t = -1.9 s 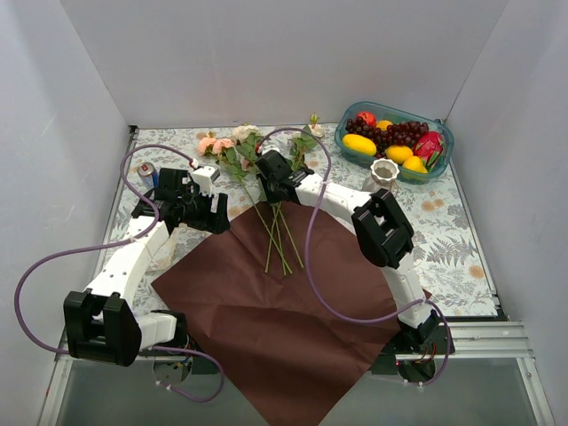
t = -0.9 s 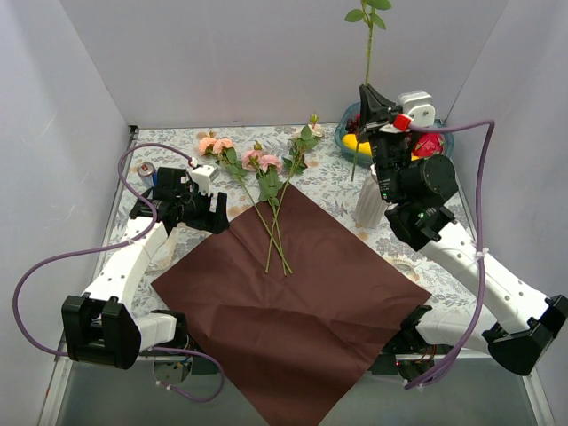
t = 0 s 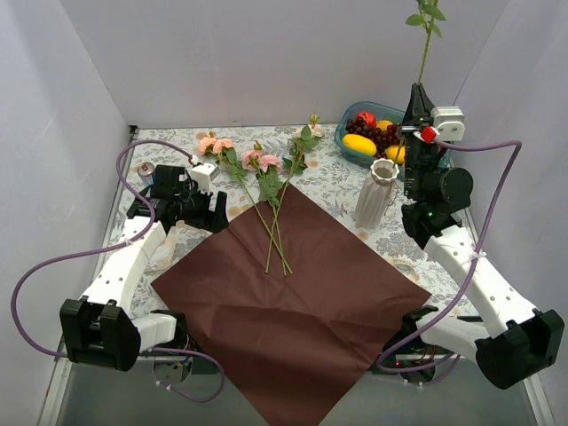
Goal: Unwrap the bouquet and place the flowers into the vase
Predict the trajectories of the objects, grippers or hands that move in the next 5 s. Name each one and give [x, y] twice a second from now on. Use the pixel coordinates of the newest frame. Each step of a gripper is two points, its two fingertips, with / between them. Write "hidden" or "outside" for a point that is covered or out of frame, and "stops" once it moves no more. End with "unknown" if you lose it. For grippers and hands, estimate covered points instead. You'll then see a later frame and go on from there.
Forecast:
white rose stem: [424, 51] [421, 55] [409, 79] [427, 85] [463, 119] [472, 135] stops
white rose stem: [293, 176] [293, 176] [293, 176] [293, 176] [293, 176] [293, 176] [293, 176] [293, 176] [293, 176] [293, 162] [293, 143]
robot's right gripper: [419, 83]/[419, 83] [412, 91]/[412, 91] [398, 123]/[404, 123] [392, 132]/[425, 130] [294, 164]/[325, 145] [256, 178]/[279, 167] [277, 186]/[303, 183] [282, 189]/[298, 190] [283, 188]/[294, 189] [288, 189]/[288, 189] [289, 166]/[289, 166]

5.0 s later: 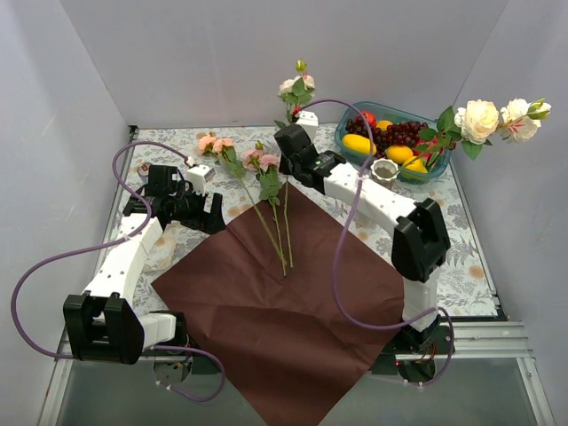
white rose stem: [293, 142] [330, 99] [367, 56] [384, 53] [385, 59] [373, 71] [353, 84] [345, 88] stops
robot's left gripper: [202, 218]/[225, 226] [204, 216]/[226, 224] [206, 216]/[227, 224] [205, 214]/[227, 222] [206, 212]/[228, 220] [206, 212]/[228, 220] [206, 213]/[227, 221] [198, 209]/[222, 214] [169, 202]/[194, 200] [174, 201]/[197, 201] [180, 201]/[201, 201]
robot's right gripper: [288, 162]/[288, 162] [291, 135]/[291, 135] [365, 73]/[365, 73] [383, 68]/[383, 68] [380, 78]/[380, 78] [376, 89]/[385, 87] [381, 95]/[406, 92] [280, 136]/[302, 123] [223, 197]/[234, 185] [233, 193]/[245, 185] [235, 207]/[246, 199]

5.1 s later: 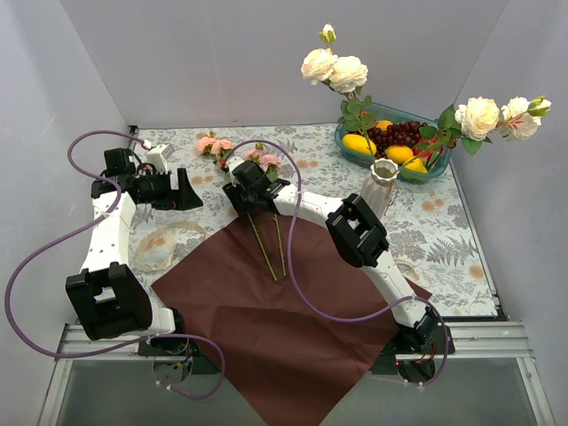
peach rose stem: [235, 189] [226, 196] [219, 156] [284, 83] [365, 61] [405, 54] [409, 54] [405, 57] [395, 65] [377, 77] [373, 76]
pink rose stem: [267, 192] [278, 189] stops
robot's left gripper: [181, 202]/[202, 202] [180, 200]/[202, 202] [179, 196]/[201, 200] [180, 199]/[202, 204] [180, 200]/[202, 204] [183, 197]/[203, 203] [182, 187]/[202, 193] stops
robot's right gripper: [236, 207]/[246, 200] [242, 204]/[242, 204] [234, 165]/[234, 165] [285, 85]/[285, 85] [387, 78]/[387, 78] [405, 68]/[405, 68] [413, 65]/[413, 65] [400, 77]/[400, 77] [392, 88]/[402, 88] [365, 88]/[404, 81] [251, 154]/[277, 129]

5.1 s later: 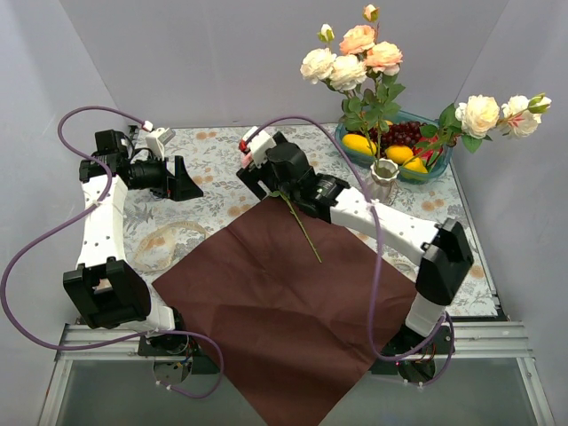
pink rose stem: [279, 188] [279, 188] [279, 188] [273, 184] [266, 179] [302, 108] [365, 62] [397, 64] [433, 64] [424, 67] [394, 106]
robot's right gripper: [254, 176]/[277, 153] [274, 193]/[293, 181] [278, 207]/[296, 196] [286, 207]/[288, 206] [279, 192]/[279, 192] [319, 92]/[319, 92] [377, 104]/[377, 104] [417, 93]/[417, 93] [419, 101]/[419, 101] [410, 103]/[410, 103] [388, 112]/[422, 113]

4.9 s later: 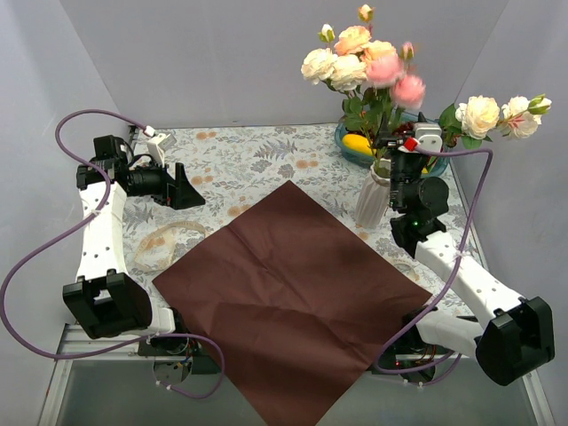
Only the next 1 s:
pink rose stem: [394, 103] [394, 129] [394, 130]
robot's right gripper: [387, 111]/[420, 112] [390, 113]/[426, 110] [315, 185]/[344, 168]

